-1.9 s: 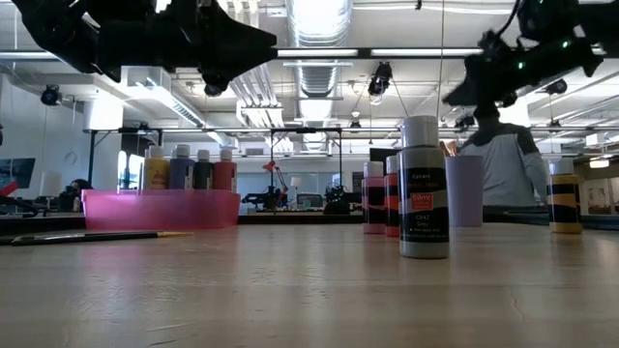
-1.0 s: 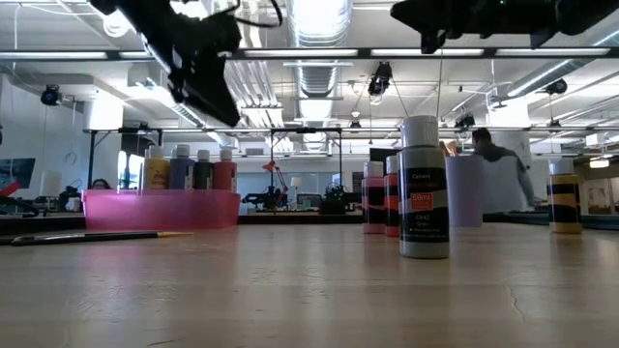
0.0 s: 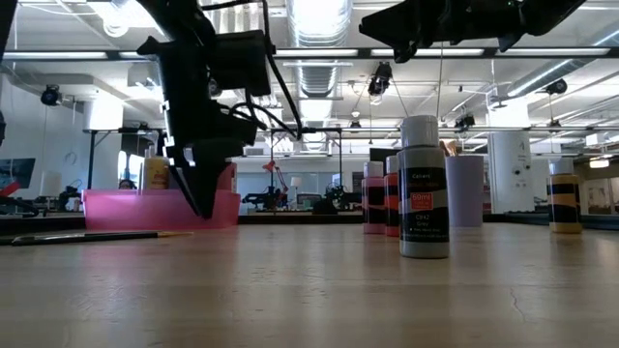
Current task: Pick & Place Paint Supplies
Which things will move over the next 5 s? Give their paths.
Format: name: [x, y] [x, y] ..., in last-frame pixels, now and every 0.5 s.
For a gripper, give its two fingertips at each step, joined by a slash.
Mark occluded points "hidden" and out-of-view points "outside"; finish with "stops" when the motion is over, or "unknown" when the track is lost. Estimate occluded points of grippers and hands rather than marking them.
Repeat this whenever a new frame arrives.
black paintbrush with yellow bristles: [102, 238] [102, 238] [102, 238] [102, 238] [108, 237] [149, 216] [211, 160] [249, 101] [258, 85] [257, 76] [256, 74]
robot's left gripper: [199, 212]/[206, 215] [193, 217]/[200, 220] [185, 233]/[192, 236] [186, 234]/[191, 236] [190, 235]/[191, 235] [239, 220]/[239, 220] [269, 80]/[269, 80] [268, 29]/[267, 29] [261, 15]/[261, 15] [260, 4]/[260, 4] [258, 0]/[258, 0]
robot's right gripper: [361, 24]/[358, 29] [360, 28]/[359, 30] [361, 27]/[359, 32] [361, 28]/[359, 31] [361, 28]/[359, 31] [362, 30]/[359, 34] [362, 35]/[360, 38] [362, 30]/[360, 34] [328, 21]/[324, 29] [283, 26]/[280, 36] [262, 21]/[260, 28]

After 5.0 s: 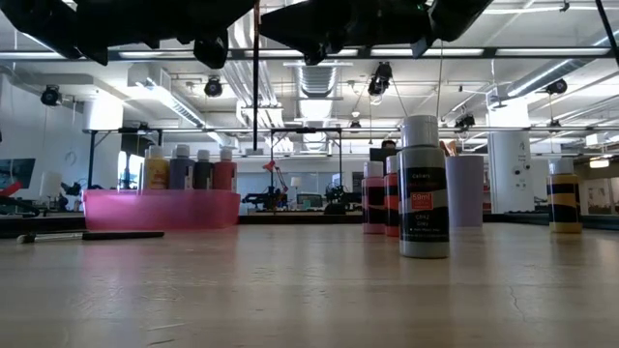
black paintbrush with yellow bristles: [256, 74] [256, 74] [258, 76] [260, 77] [282, 78] [339, 65] [394, 54] [420, 94] [446, 135] [458, 163] [462, 180]
robot's left gripper: [258, 0]/[258, 0] [258, 1]/[258, 1] [258, 1]/[258, 1] [260, 8]/[258, 5] [256, 12]/outside [257, 19]/[247, 0] [257, 19]/[248, 1] [258, 23]/[250, 5] stops
robot's right gripper: [262, 21]/[260, 28] [257, 11]/[255, 17] [254, 11]/[253, 14] [254, 15]/[254, 15] [270, 28]/[270, 28] [325, 15]/[325, 15] [384, 5]/[384, 5] [415, 52]/[415, 52] [428, 90]/[428, 90] [436, 121]/[436, 121] [445, 144]/[445, 144]

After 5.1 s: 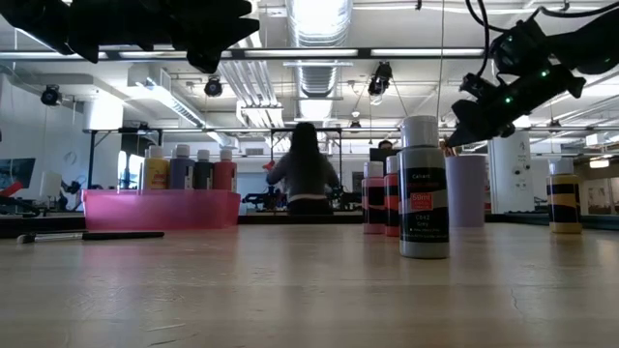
robot's left gripper: [259, 26]/[252, 9] [259, 26]/[252, 9] [259, 26]/[252, 9] [259, 27]/[252, 10] [238, 84]/[238, 71] [132, 123]/[137, 123] [52, 160]/[50, 168] [38, 179]/[36, 193] [31, 198]/[28, 216] [10, 217]/[2, 235] [18, 221]/[11, 239]
robot's right gripper: [446, 147]/[446, 147] [445, 148]/[447, 148] [442, 142]/[449, 143] [419, 83]/[425, 89] [397, 47]/[397, 52] [368, 49]/[368, 52] stops

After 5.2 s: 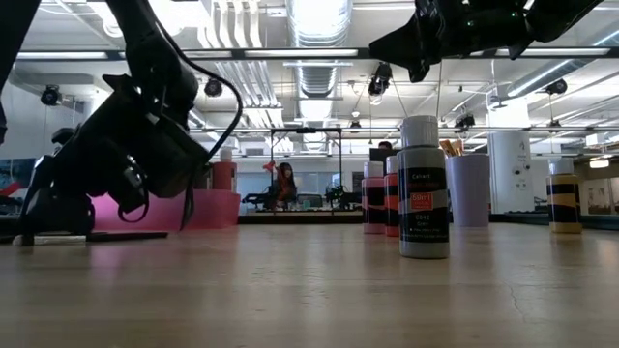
slim black paintbrush with silver ferrule: [48, 237] [56, 238] [66, 241] stops
robot's left gripper: [22, 221]/[15, 239] [70, 197]/[69, 210] [45, 159]/[54, 158] [17, 191]/[26, 195] outside outside outside outside outside outside outside

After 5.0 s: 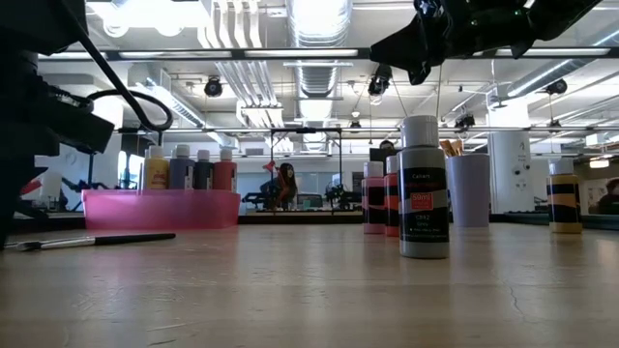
slim black paintbrush with silver ferrule: [66, 241] [67, 241] [79, 238] [85, 218] [164, 132] [227, 87] [286, 50] [334, 46] [363, 40] [363, 35] [361, 34]
robot's left gripper: outside outside outside [12, 223]/[12, 223] [109, 151]/[109, 151] [223, 81]/[223, 81] [273, 70]/[273, 70] [321, 67]/[321, 67] [352, 56]/[352, 56] [353, 52]/[353, 51] [353, 47]/[353, 47]
robot's right gripper: [370, 51]/[369, 57] [370, 50]/[369, 58] [370, 50]/[369, 58] [370, 53]/[369, 57] [376, 52]/[372, 52] [374, 85]/[372, 76] [365, 94]/[358, 72] [363, 72]/[355, 45] [357, 55]/[350, 27] [355, 48]/[352, 33] [353, 41]/[353, 40]

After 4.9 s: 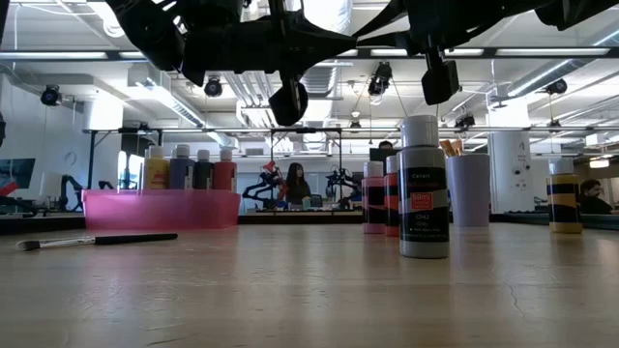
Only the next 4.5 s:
slim black paintbrush with silver ferrule: [362, 34] [360, 34] [396, 32] [428, 34] [442, 49] [449, 72] [450, 102] [453, 121] [458, 141] [463, 159]
robot's left gripper: [353, 47]/[353, 47] [352, 51]/[352, 46] [335, 76]/[334, 53] [328, 95]/[332, 81] [329, 95]/[332, 81] [330, 90]/[332, 79] stops
robot's right gripper: [353, 41]/[353, 40] [353, 39]/[353, 38] [377, 27]/[377, 27] [434, 16]/[434, 16] [451, 28]/[451, 28] [442, 58]/[442, 58] [446, 86]/[446, 86] [442, 103]/[442, 103] [453, 119]/[453, 119] [458, 138]/[458, 138]

